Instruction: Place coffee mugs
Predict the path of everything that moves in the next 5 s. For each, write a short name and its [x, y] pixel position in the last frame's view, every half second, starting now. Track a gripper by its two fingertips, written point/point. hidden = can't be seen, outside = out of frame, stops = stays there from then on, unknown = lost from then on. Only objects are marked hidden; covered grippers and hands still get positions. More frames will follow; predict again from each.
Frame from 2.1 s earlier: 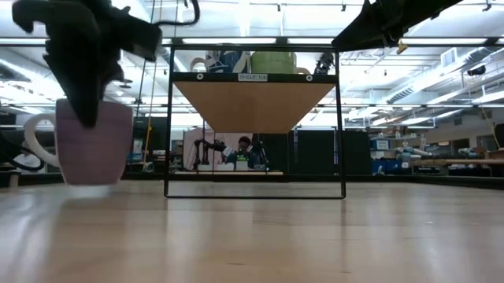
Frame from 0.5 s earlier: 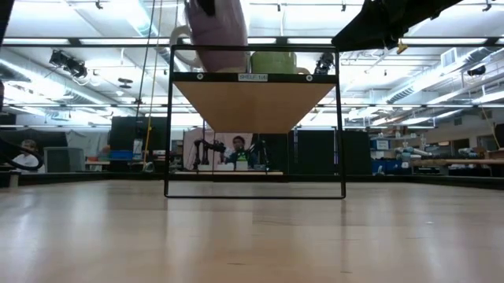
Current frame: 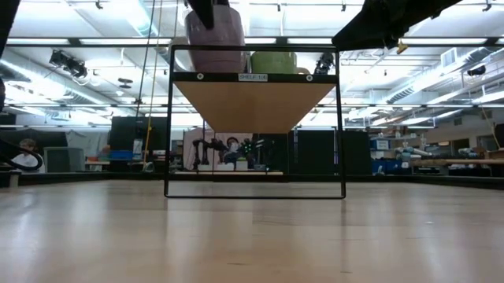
purple mug with white handle: [215, 43] [221, 45] [221, 45] [221, 45] [221, 45] [221, 45] [221, 45] [221, 45] [221, 45] [231, 45] [236, 45]
teal and brown glazed mug: hidden hidden hidden hidden hidden hidden hidden [0, 102] [73, 77] [117, 83] [117, 75]
wooden shelf with black metal frame: [254, 118] [254, 118] [254, 118] [254, 118] [254, 118] [254, 118] [254, 118] [254, 118] [254, 118] [266, 119] [271, 119]
robot's left gripper: [208, 28]/[206, 25] [215, 30]/[211, 23] [218, 13]/[212, 2] outside outside outside outside outside [81, 85]/[78, 79] [168, 98]/[166, 93] [124, 99]/[120, 94]
robot's right gripper: [331, 43]/[336, 49] [332, 42]/[336, 48] [332, 41]/[336, 47] [333, 42]/[336, 47] [332, 40]/[335, 43] [328, 37]/[331, 40] [328, 36]/[331, 41] [328, 36]/[331, 40] [329, 35]/[331, 40] [339, 37]/[339, 43] [343, 38]/[342, 45]

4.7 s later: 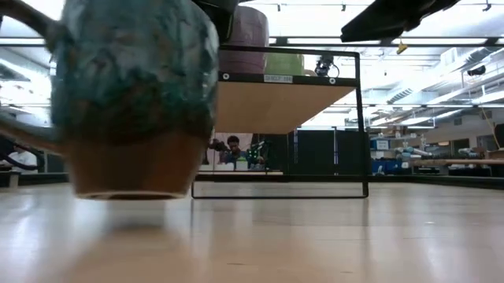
purple mug with white handle: [238, 45] [234, 45] [230, 45] [227, 45] [222, 45] stops
teal and brown glazed mug: [126, 94] [112, 63] [97, 31] [83, 0] [96, 46] [72, 82] [58, 103] [64, 113] stops
wooden shelf with black metal frame: [274, 119] [270, 119] [265, 118] [261, 118] [254, 118] stops
robot's left gripper: [152, 110]/[150, 106] [92, 62]/[85, 54] outside [124, 3]/outside [129, 51]/[124, 43] [128, 87]/[124, 83] [90, 95]/[84, 92] [104, 111]/[96, 107] [101, 76]/[80, 62] [102, 6]/outside outside
robot's right gripper: [341, 33]/[341, 39] [351, 65]/[350, 70] [342, 113]/[343, 115] [316, 115]/[317, 120] [320, 118]/[321, 122] [346, 90]/[347, 96] [346, 89]/[347, 95] [348, 86]/[349, 92] [348, 65]/[348, 72] outside/[334, 11] outside

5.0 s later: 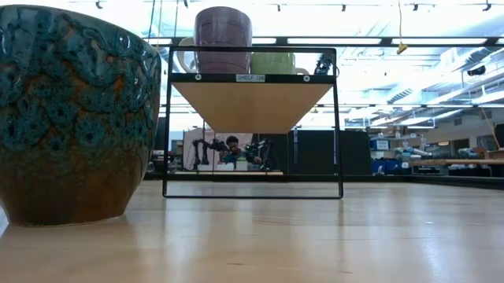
teal and brown glazed mug: [65, 115] [75, 115] [85, 115] [109, 118] [191, 121] [322, 118] [397, 101] [436, 110] [439, 133] [410, 144] [396, 149]
robot's right gripper: outside outside [116, 55]/[112, 57] [124, 63]/[122, 63] [211, 49]/[207, 53] [352, 54]/[342, 57] [436, 33]/[422, 36] [485, 67]/[474, 70] [423, 108]/[422, 109] [382, 117]/[384, 118] [425, 90]/[404, 94]

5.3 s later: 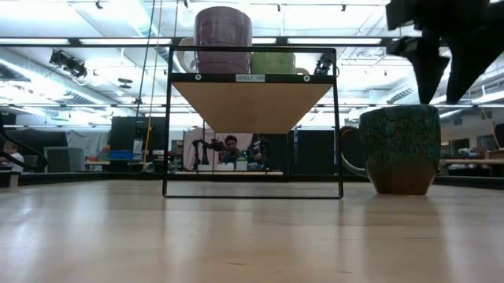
teal and brown glazed mug: [396, 149] [410, 149] [402, 147] [402, 147] [403, 148] [410, 147] [398, 115] [388, 53] [334, 42] [312, 42] [310, 42]
robot's right gripper: [451, 104]/[425, 104] [437, 130]/[430, 130] [413, 121]/[413, 123] [396, 114]/[392, 121] [442, 104]/[411, 104] [455, 137]/[435, 135] [420, 96]/[416, 98] [393, 23]/[392, 27] [347, 12]/[346, 15] [309, 22]/[309, 26] [301, 21]/[300, 30]

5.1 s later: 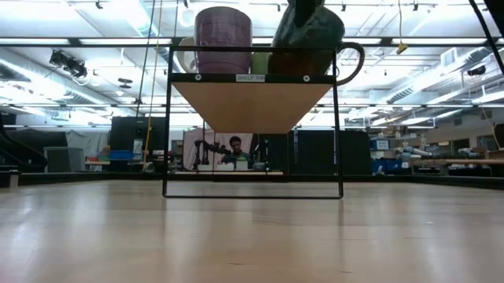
purple mug with white handle: [220, 45] [218, 44] [215, 44] [211, 44] stops
teal and brown glazed mug: [310, 42] [298, 41] [287, 41] [280, 41] stops
robot's left gripper: outside outside outside outside outside outside [134, 33]/[124, 18] [137, 41]/[127, 28] [135, 41]/[126, 27] [128, 36]/[113, 19] [139, 32]/[123, 21]
robot's right gripper: [298, 22]/[296, 31] [289, 21]/[288, 26] [290, 17]/[289, 24] [286, 14]/[284, 22] [289, 2]/[282, 19] outside [338, 7]/[330, 24] [324, 41]/[317, 55] [324, 39]/[312, 56] [342, 27]/[328, 46] [365, 43]/[350, 61]

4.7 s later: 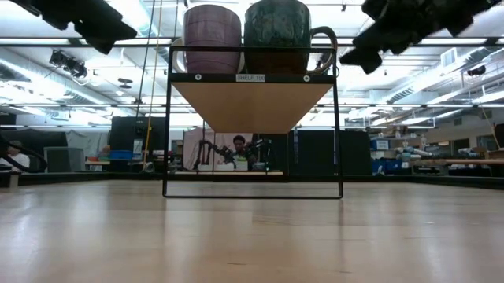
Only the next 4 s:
robot's left gripper: [132, 33]/[116, 17] [137, 30]/[124, 23] [135, 40]/[130, 35] [107, 34]/[103, 31] [106, 37]/[102, 34] [106, 36]/[102, 34] [101, 38]/[97, 35] stops
robot's right gripper: [351, 39]/[338, 57] [372, 43]/[357, 60] [377, 55]/[368, 72] [377, 55]/[373, 69] stops

